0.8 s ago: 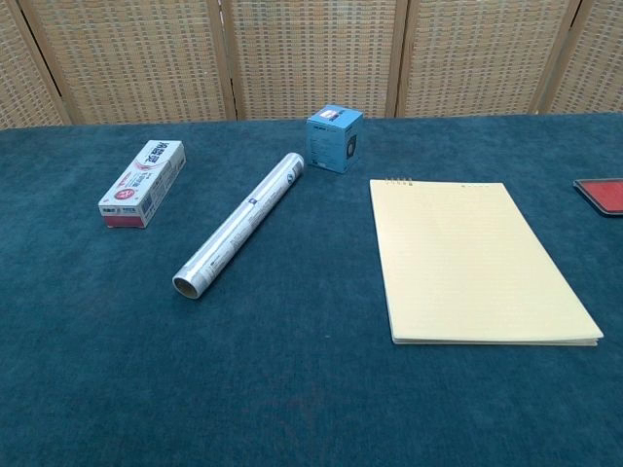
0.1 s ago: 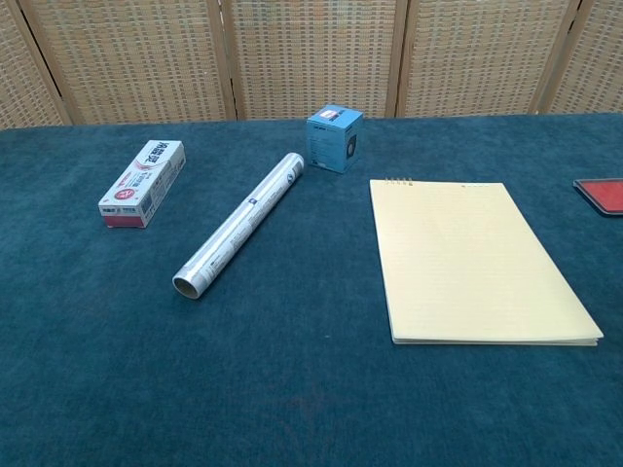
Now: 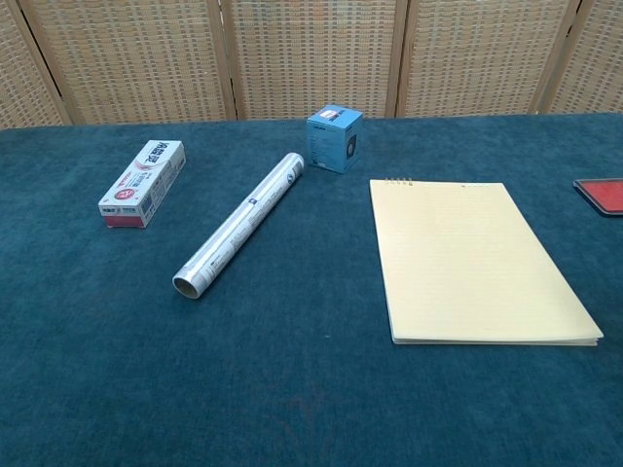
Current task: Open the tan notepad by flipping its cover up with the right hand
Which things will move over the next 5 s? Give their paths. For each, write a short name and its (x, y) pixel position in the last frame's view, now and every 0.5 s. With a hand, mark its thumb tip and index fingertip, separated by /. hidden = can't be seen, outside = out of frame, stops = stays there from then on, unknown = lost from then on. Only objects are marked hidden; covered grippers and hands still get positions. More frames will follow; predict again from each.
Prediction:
tan spiral notepad: (469, 262) (469, 262) (469, 262) (469, 262) (461, 255) (453, 247) (452, 245) (452, 249) (463, 270) (477, 325) (492, 370)
right robot hand: outside (615, 345)/(544, 270) (595, 345)/(531, 277) (579, 345)/(519, 281) (560, 318)/(509, 259) (535, 287)/(493, 233) (503, 272)/(470, 228) (502, 276)/(501, 260) (519, 286)/(522, 273) (557, 337)/(556, 320) (607, 394)/(605, 373)

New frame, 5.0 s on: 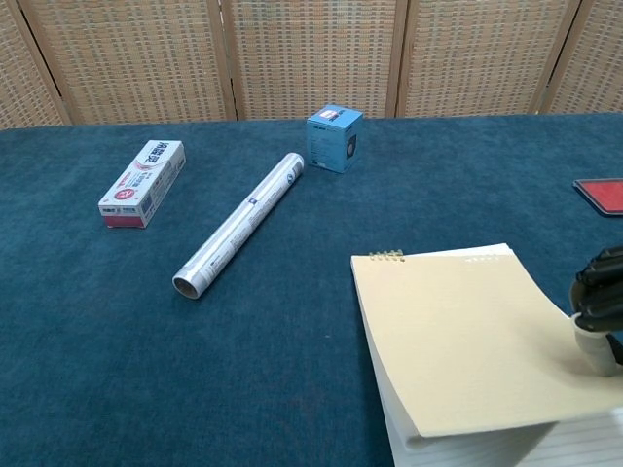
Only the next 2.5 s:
tan spiral notepad: (492, 370) (482, 318) (477, 281) (455, 269) (414, 268) (396, 275)
right robot hand: (607, 394)/(605, 373) (558, 251)/(560, 229) (538, 153)/(542, 132) (543, 136)/(549, 120) (506, 143)/(522, 109) (508, 130)/(532, 76)

